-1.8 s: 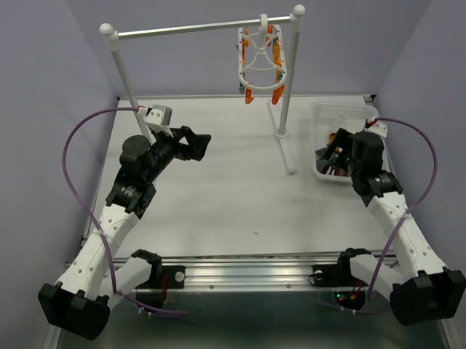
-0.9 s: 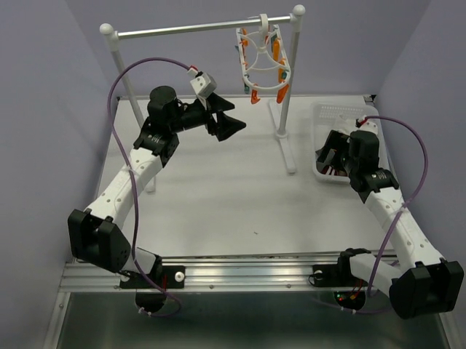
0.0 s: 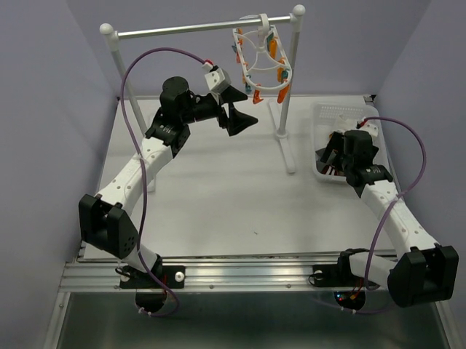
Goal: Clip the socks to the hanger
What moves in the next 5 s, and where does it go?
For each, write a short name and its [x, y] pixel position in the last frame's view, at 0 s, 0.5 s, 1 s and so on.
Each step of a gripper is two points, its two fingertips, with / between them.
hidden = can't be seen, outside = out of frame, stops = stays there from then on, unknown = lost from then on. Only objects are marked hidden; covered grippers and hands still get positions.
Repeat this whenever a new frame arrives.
grey sock: [325, 156] [325, 156] [325, 157] [325, 158] [324, 145] [295, 148] [293, 150] [292, 152] [279, 137] [271, 130] [273, 133]
robot's left gripper: [248, 97]/[258, 119] [255, 87]/[266, 112] [254, 91]/[265, 114] [251, 94]/[262, 119] [254, 109]/[264, 133] [264, 124]/[270, 147] [272, 135]/[278, 151] [282, 143]/[282, 148] [283, 136]/[283, 136] [275, 113]/[275, 113] [276, 121]/[276, 121]
robot's right gripper: [329, 154]/[353, 163] [328, 154]/[353, 163] [327, 150]/[347, 158] [333, 159]/[336, 160] [335, 131]/[335, 131] [298, 137]/[298, 137] [295, 146]/[295, 146] [294, 143]/[294, 143] [290, 148]/[304, 142] [288, 169]/[301, 163] [278, 164]/[286, 148]

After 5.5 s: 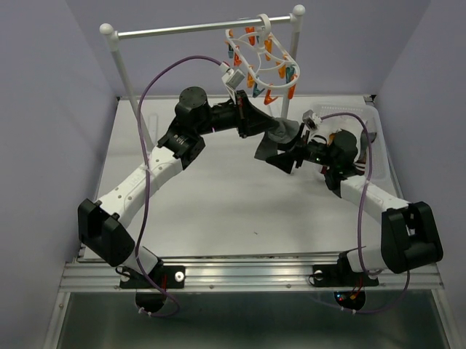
grey sock: [277, 136] [275, 159] [275, 186] [275, 189] [273, 173] [272, 174] [270, 174] [267, 170] [263, 170] [261, 173] [263, 180]
robot's left gripper: [279, 123]/[279, 123] [272, 112]/[272, 112] [257, 131]/[274, 132] [241, 158]/[257, 163] [250, 164]/[261, 178] [259, 157]/[267, 178] [265, 161]/[268, 168] [271, 165]/[271, 165] [264, 164]/[264, 164] [262, 170]/[262, 170] [265, 180]/[265, 180]
robot's right gripper: [266, 158]/[271, 145] [270, 159]/[270, 159] [273, 185]/[273, 185] [271, 174]/[271, 174] [270, 167]/[270, 167] [270, 167]/[270, 167] [270, 166]/[270, 166] [270, 167]/[270, 168] [270, 172]/[277, 169] [279, 178]/[288, 154] [275, 182]/[277, 156]

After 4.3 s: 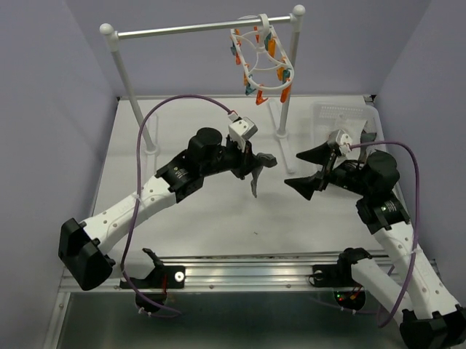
grey sock: [261, 170] [262, 177] [264, 184] [265, 190] [269, 178] [273, 166] [274, 160] [271, 161] [267, 160] [267, 154] [267, 151]
robot's left gripper: [262, 163]/[262, 163] [265, 179]/[265, 179] [265, 182]/[265, 182] [267, 186]/[267, 186] [271, 185]/[271, 185] [254, 169]/[268, 181] [230, 138]/[254, 149] [255, 143]/[271, 163] [263, 144]/[264, 144] [247, 130]/[266, 149] [246, 92]/[266, 112]
robot's right gripper: [284, 177]/[296, 154] [275, 176]/[279, 151] [276, 185]/[276, 159] [273, 179]/[274, 160] [270, 175]/[270, 169] [273, 160]/[273, 160] [275, 137]/[275, 137] [272, 141]/[272, 141] [272, 144]/[272, 144] [273, 142]/[273, 142] [270, 138]/[270, 138]

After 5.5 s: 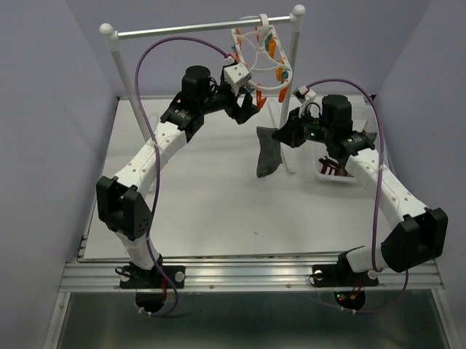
robot's left gripper: [247, 91]/[260, 109] [251, 94]/[262, 114] [248, 103]/[258, 126] [253, 100]/[261, 126] [259, 97]/[265, 124] [266, 96]/[275, 122] [268, 88]/[281, 113] [270, 83]/[287, 107] [265, 88]/[282, 111] [262, 87]/[280, 110] [259, 83]/[278, 105]

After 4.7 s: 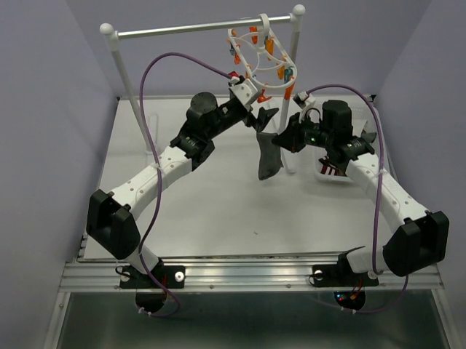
robot's left gripper: [260, 85]/[279, 108] [258, 83]/[277, 105] [260, 79]/[279, 101] [265, 80]/[284, 104] [260, 91]/[279, 114] [256, 89]/[275, 110] [255, 92]/[275, 114] [255, 90]/[275, 111] [256, 88]/[272, 104] [260, 89]/[268, 96] [264, 87]/[271, 94]

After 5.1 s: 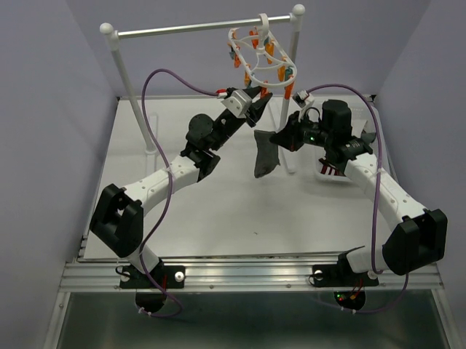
grey sock: [266, 153] [264, 148] [256, 143] [253, 136] [250, 132] [250, 134] [251, 131] [253, 131] [251, 134] [248, 131] [250, 129]
robot's left gripper: [265, 86]/[272, 92] [265, 89]/[272, 94] [254, 87]/[260, 92] [248, 86]/[252, 91] [247, 86]/[251, 91] [250, 91]/[253, 95] [250, 91]/[253, 96] [251, 91]/[254, 95] [250, 88]/[253, 92] stops
robot's right gripper: [269, 139]/[269, 139] [268, 134]/[268, 134] [264, 129]/[264, 129] [258, 122]/[258, 122] [256, 113]/[256, 113] [254, 114]/[254, 114] [257, 112]/[257, 112] [256, 113]/[256, 113] [256, 117]/[256, 117] [252, 115]/[252, 115] [250, 114]/[250, 114]

